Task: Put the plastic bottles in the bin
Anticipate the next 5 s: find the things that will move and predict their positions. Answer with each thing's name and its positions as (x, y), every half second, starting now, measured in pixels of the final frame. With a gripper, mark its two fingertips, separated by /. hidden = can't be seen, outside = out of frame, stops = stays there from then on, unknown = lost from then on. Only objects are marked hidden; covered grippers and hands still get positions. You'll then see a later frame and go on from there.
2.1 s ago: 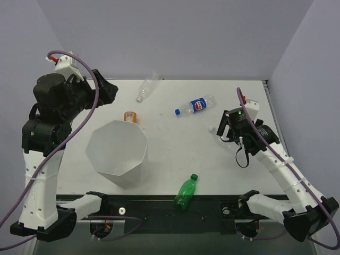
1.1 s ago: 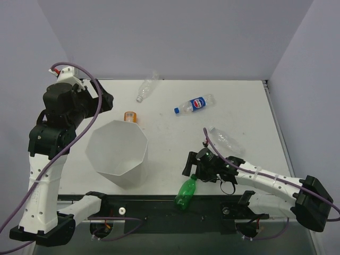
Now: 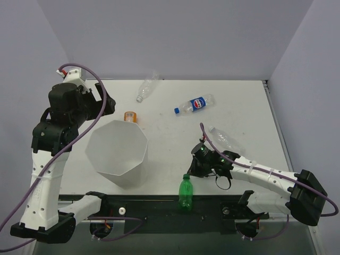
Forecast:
green plastic bottle: (186, 193) (186, 195) (186, 198) (186, 195) (186, 116) (136, 115) (127, 146) (128, 164) stops
clear bottle with blue-and-white cap: (226, 141) (226, 141) (226, 141) (226, 141) (226, 141) (226, 141) (226, 141) (226, 141) (226, 141) (226, 141) (221, 135)
robot's left gripper: (93, 106)/(114, 101) (92, 107)/(113, 102) (90, 108)/(112, 103) (89, 109)/(111, 104) (85, 111)/(107, 106) (74, 112)/(97, 104) (58, 116)/(81, 104) (61, 114)/(85, 104) (64, 111)/(88, 102) (63, 112)/(87, 102) (62, 112)/(86, 103)
robot's right gripper: (189, 173)/(189, 173) (186, 176)/(195, 177) (182, 180)/(187, 180) (184, 173)/(187, 173) (193, 87)/(197, 87) (139, 87)/(143, 87) (128, 104)/(145, 102) (232, 108)/(249, 115) (225, 138)/(239, 134) (223, 148)/(233, 141) (225, 145)/(226, 145)

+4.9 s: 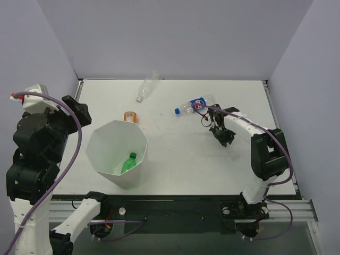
green plastic bottle: (128, 165) (128, 165) (128, 165) (128, 165) (128, 165) (128, 165) (129, 165) (144, 159) (191, 137) (203, 148) (203, 148)
clear bottle with blue-and-white cap: (226, 143) (184, 102) (131, 118) (106, 154) (107, 153) (107, 153) (109, 153) (125, 147) (178, 125) (207, 136) (209, 140)
white octagonal bin: (118, 153) (118, 153) (118, 153) (118, 153) (118, 153) (118, 153) (118, 154) (132, 148) (186, 124) (206, 135) (207, 135)
robot's left gripper: (62, 112)/(86, 103) (61, 116)/(85, 106) (62, 115)/(84, 103) (49, 115)/(71, 100) (58, 116)/(81, 103) (56, 116)/(79, 104) (60, 114)/(83, 102) (59, 113)/(82, 102) (68, 114)/(90, 104) (99, 123)/(119, 117) (103, 130)/(121, 124)
robot's right gripper: (227, 145)/(228, 144) (198, 111)/(200, 109) (129, 129)/(131, 126) (121, 137)/(136, 120) (143, 123)/(157, 115) (140, 134)/(146, 129) (135, 135)/(141, 131) (145, 127)/(145, 127) (214, 110)/(214, 110) (226, 125)/(236, 125) (235, 123)/(257, 126)

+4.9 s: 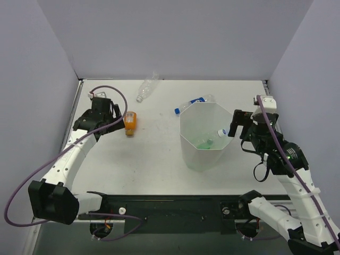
small orange bottle: (130, 123) (130, 123) (135, 114) (153, 103) (207, 111) (202, 123) (198, 146) stops
robot's left gripper: (102, 130)/(120, 124) (115, 126)/(131, 123) (126, 122)/(135, 121) (147, 91)/(158, 91) (205, 106)/(212, 114) (197, 104)/(211, 114) (154, 83)/(171, 87) (117, 96)/(133, 92) (126, 98)/(140, 96) (134, 98)/(146, 96) (136, 97)/(148, 95)
robot's right gripper: (232, 124)/(254, 126) (254, 124)/(277, 131) (257, 127)/(280, 134) (257, 128)/(280, 136) (258, 129)/(282, 136) (259, 129)/(283, 136) (261, 129)/(285, 136) (265, 130)/(290, 137) (266, 121)/(291, 129) (264, 117)/(289, 125) (254, 114)/(279, 120)

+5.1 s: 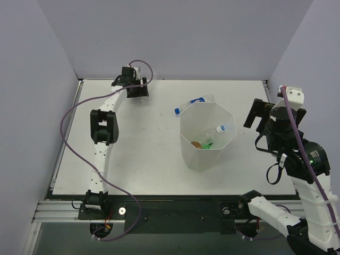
clear bottle with white cap: (148, 87) (148, 87) (151, 81) (170, 73) (199, 84) (214, 108) (201, 138) (201, 142) stops
robot's left gripper: (136, 97)/(148, 95) (140, 98)/(147, 96) (141, 99)/(148, 98) (145, 82)/(154, 83) (182, 106)/(190, 111) (189, 115)/(202, 125) (181, 106)/(197, 116) (154, 97)/(168, 96) (165, 106)/(176, 108) (171, 109)/(180, 113) (177, 109)/(184, 111)
robot's right gripper: (252, 113)/(277, 119) (249, 112)/(274, 117) (255, 116)/(281, 122) (248, 122)/(272, 128) (255, 120)/(278, 127) (260, 120)/(283, 128) (238, 119)/(261, 123) (242, 119)/(265, 124) (244, 117)/(268, 122) (240, 115)/(264, 119) (240, 115)/(264, 119)

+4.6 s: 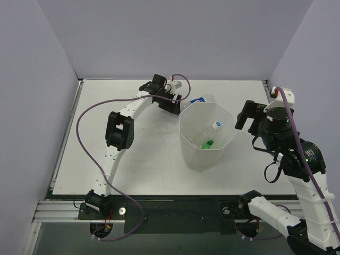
green plastic bottle: (205, 148) (205, 148) (205, 148) (205, 148) (205, 148) (205, 148) (205, 148) (205, 148) (205, 148) (205, 148) (187, 148)
clear bottle with blue-and-white cap: (206, 135) (206, 135) (206, 135) (206, 135) (206, 135) (206, 135) (206, 135) (206, 136) (206, 137) (206, 137) (189, 137)
white octagonal bin: (207, 135) (207, 135) (207, 135) (207, 135) (207, 135) (207, 135) (207, 135) (207, 135) (207, 135) (207, 135) (187, 134)
clear bottle with white cap: (201, 142) (201, 142) (201, 142) (201, 142) (201, 142) (201, 142) (201, 142) (201, 142) (201, 142) (201, 142) (182, 142)
Pepsi bottle with blue label: (195, 105) (194, 102) (193, 100) (190, 103) (186, 76) (212, 89) (215, 109) (208, 119) (207, 122) (207, 122) (184, 123)
robot's left gripper: (171, 111)/(180, 115) (179, 110)/(185, 111) (180, 115)/(184, 116) (174, 113)/(178, 115) (164, 91)/(169, 94) (188, 94)/(193, 100) (187, 115)/(192, 122) (188, 108)/(199, 125) (140, 83)/(158, 85) (134, 125)/(149, 120) (108, 109)/(126, 105)
robot's right gripper: (240, 115)/(264, 119) (241, 115)/(265, 119) (242, 117)/(266, 121) (244, 121)/(268, 125) (241, 122)/(264, 126) (243, 123)/(266, 127) (242, 124)/(265, 127) (245, 124)/(268, 128) (235, 123)/(257, 128) (252, 130)/(266, 145) (196, 135)/(206, 146)

